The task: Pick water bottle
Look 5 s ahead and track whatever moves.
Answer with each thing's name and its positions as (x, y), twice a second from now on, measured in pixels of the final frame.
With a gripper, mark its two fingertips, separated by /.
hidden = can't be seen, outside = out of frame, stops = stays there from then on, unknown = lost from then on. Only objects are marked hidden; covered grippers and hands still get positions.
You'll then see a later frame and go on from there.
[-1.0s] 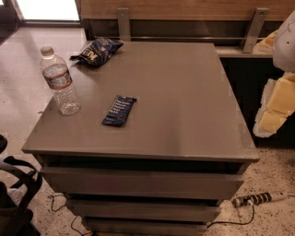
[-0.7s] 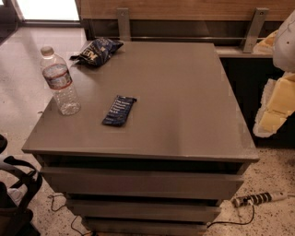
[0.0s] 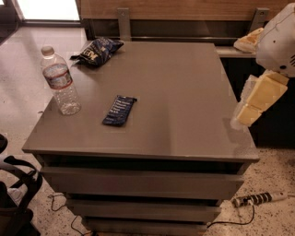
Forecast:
robot gripper: (236, 125)/(235, 45) (194, 113)/(201, 38) (165, 106)/(175, 39) (146, 103)/(157, 42) (133, 100)/(146, 43) (119, 98)/(134, 44) (102, 96)/(120, 44) (85, 100)/(102, 51) (69, 105)/(87, 59) (55, 103)/(72, 63) (49, 99)/(64, 66)

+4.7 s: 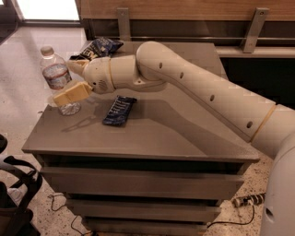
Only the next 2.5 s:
clear plastic water bottle: (60, 82) (58, 83) (56, 84) (53, 82) (50, 71) (47, 61)
robot gripper: (50, 102)/(67, 64) (49, 98)/(62, 68) (47, 94)/(58, 72) (45, 88)/(54, 72) (42, 78)/(51, 61) (39, 69)/(49, 50)

